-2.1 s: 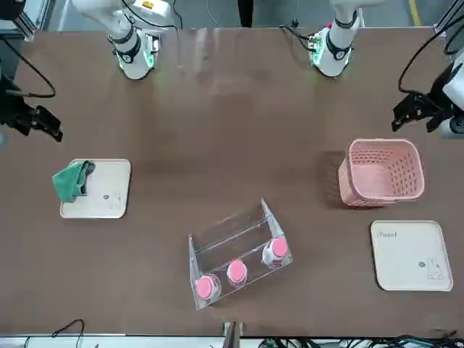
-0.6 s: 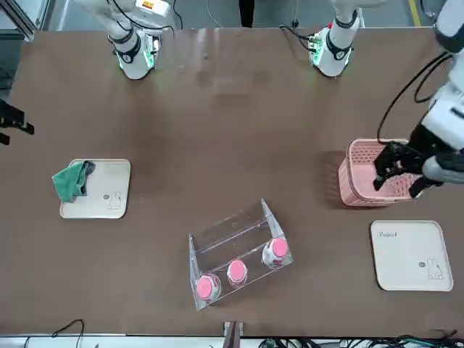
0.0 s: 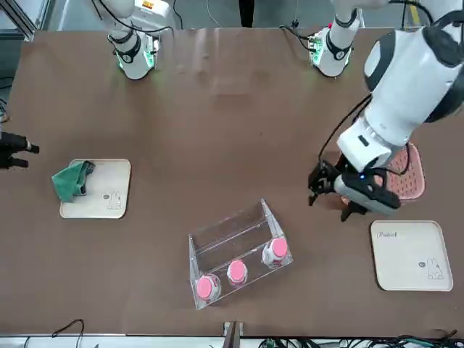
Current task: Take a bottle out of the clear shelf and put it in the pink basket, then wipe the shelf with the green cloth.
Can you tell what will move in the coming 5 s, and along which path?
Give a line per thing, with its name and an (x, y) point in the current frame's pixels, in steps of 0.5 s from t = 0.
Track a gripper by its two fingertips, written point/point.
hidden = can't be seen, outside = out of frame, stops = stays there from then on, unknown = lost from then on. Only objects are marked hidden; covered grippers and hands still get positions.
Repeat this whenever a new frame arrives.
white bottle with pink cap: (275, 253) (275, 253) (275, 253) (275, 253) (275, 253) (275, 253) (276, 253) (278, 250) (281, 244) (294, 237) (344, 212)
green cloth: (72, 180) (72, 180) (72, 180) (72, 180) (73, 180) (73, 180) (74, 180) (79, 179) (87, 177) (97, 183) (102, 183)
left gripper: (38, 150)/(28, 165) (47, 167)/(38, 178) (57, 173)/(50, 182) (60, 173)/(54, 182) (62, 171)/(55, 180) (64, 172)/(58, 179) (64, 176)/(62, 179) (69, 176)/(68, 179) (78, 173)/(77, 175) (88, 173)/(86, 176) (93, 173)/(91, 175)
right gripper: (310, 204)/(343, 220) (278, 227)/(308, 244) (271, 236)/(299, 254) (269, 246)/(294, 262) (270, 248)/(292, 263) (267, 248)/(288, 261) (270, 251)/(286, 261) (274, 248)/(289, 258) (279, 241)/(295, 252) (291, 235)/(309, 244) (344, 217)/(362, 223)

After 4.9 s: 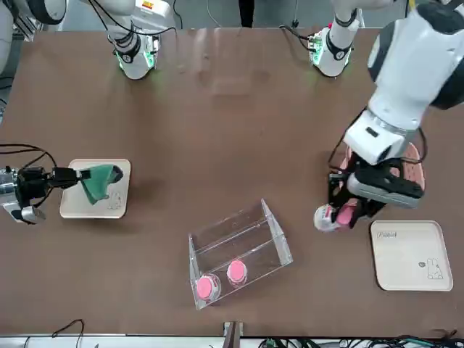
white bottle with pink cap: (334, 217) (364, 194) (389, 171) (392, 173) (401, 165) (397, 163) (392, 164) (394, 167) (394, 172) (389, 172) (390, 171)
green cloth: (100, 181) (106, 189) (111, 196) (97, 212) (108, 227) (137, 215) (172, 197) (213, 185) (232, 196) (228, 213) (232, 224)
left gripper: (91, 173)/(89, 176) (98, 178)/(96, 181) (104, 185)/(102, 189) (93, 202)/(91, 205) (104, 217)/(102, 221) (131, 209)/(129, 212) (171, 188)/(168, 191) (214, 173)/(211, 175) (234, 185)/(231, 187) (233, 199)/(230, 202) (237, 210)/(233, 212)
right gripper: (334, 220)/(351, 228) (367, 195)/(384, 202) (394, 167)/(410, 175) (400, 163)/(415, 174) (409, 151)/(421, 165) (406, 148)/(417, 163) (402, 151)/(410, 165) (401, 155)/(410, 170) (401, 160)/(409, 174) (395, 160)/(403, 174) (394, 160)/(402, 174)

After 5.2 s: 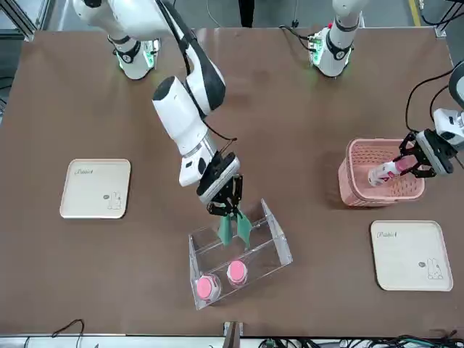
green cloth: (234, 228) (234, 229) (233, 231) (231, 232) (226, 237) (227, 239) (226, 240) (225, 243) (223, 245) (221, 249) (221, 252)
left gripper: (239, 215)/(235, 217) (238, 216)/(235, 218) (238, 218)/(234, 220) (236, 221)/(232, 223) (233, 226)/(230, 227) (233, 228)/(230, 228) (231, 232)/(228, 232) (229, 237)/(225, 238) (226, 242)/(223, 243) (224, 247)/(221, 247) (223, 251)/(220, 251)
right gripper: (394, 160)/(402, 174) (395, 159)/(405, 176) (396, 158)/(408, 178) (399, 161)/(416, 185) (402, 167)/(427, 190) (398, 161)/(430, 177) (400, 153)/(433, 165) (403, 146)/(437, 155) (406, 139)/(441, 144) (411, 140)/(446, 144) (414, 142)/(448, 146)

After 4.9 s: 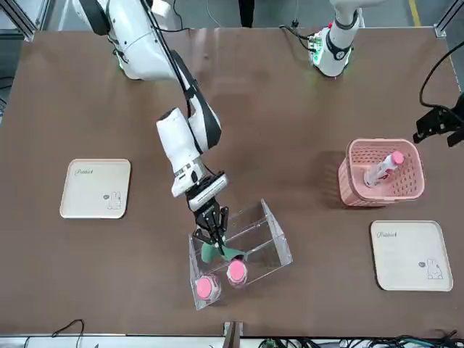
green cloth: (220, 252) (221, 251) (222, 250) (228, 246) (233, 244) (239, 243) (239, 243) (237, 243) (239, 244) (238, 246) (237, 249)
white bottle with pink cap: (237, 273) (237, 273) (237, 273) (237, 273) (237, 273) (237, 273) (237, 273) (237, 273) (237, 274) (235, 279) (233, 283)
left gripper: (223, 251)/(220, 251) (225, 250)/(223, 250) (230, 247)/(227, 247) (237, 241)/(234, 241) (243, 238)/(240, 238) (244, 241)/(241, 241) (240, 248)/(237, 248) (236, 252)/(233, 252) (246, 246)/(243, 247) (239, 254)/(236, 254) (232, 262)/(230, 262)
right gripper: (415, 142)/(450, 146) (411, 146)/(446, 149) (412, 154)/(447, 158) (412, 156)/(447, 159) stops

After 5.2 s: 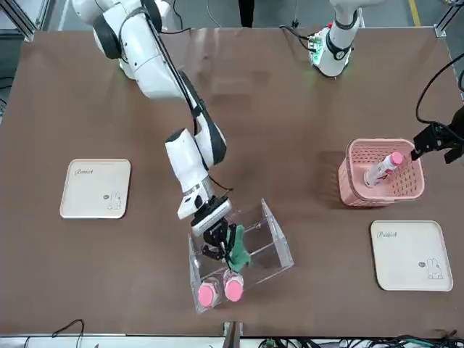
green cloth: (236, 249) (237, 249) (236, 246) (234, 245) (225, 247) (218, 248) (226, 243) (233, 237) (245, 232) (240, 235) (233, 239)
white bottle with pink cap: (233, 285) (233, 282) (233, 275) stops
left gripper: (230, 265)/(227, 265) (231, 262)/(228, 262) (238, 250)/(235, 250) (234, 246)/(231, 246) (218, 252)/(216, 252) (208, 254)/(206, 254) (221, 243)/(218, 244) (234, 233)/(231, 234) (246, 224)/(243, 225) (235, 236)/(232, 237) (227, 240)/(224, 241)

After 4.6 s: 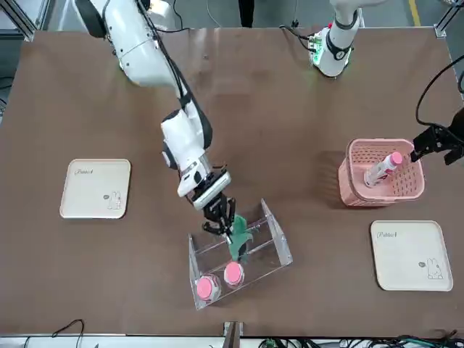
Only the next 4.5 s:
green cloth: (239, 236) (232, 240) (225, 243) (227, 233) (229, 211) (227, 213) (226, 214) (220, 224) (220, 228) (229, 223)
left gripper: (231, 239)/(228, 240) (226, 241)/(223, 241) (220, 242)/(218, 243) (228, 220)/(225, 221) (228, 197)/(225, 198) (225, 207)/(222, 208) (222, 216)/(219, 218) (225, 225)/(222, 226) (228, 228)/(225, 229) (238, 220)/(235, 221)
right gripper: (412, 161)/(447, 164) (411, 161)/(446, 164) (410, 161)/(444, 164) (404, 160)/(438, 165) (403, 160)/(437, 165) (403, 160)/(437, 165) (402, 160)/(437, 165) (400, 155)/(434, 161) (392, 154)/(426, 161) (390, 148)/(425, 154)

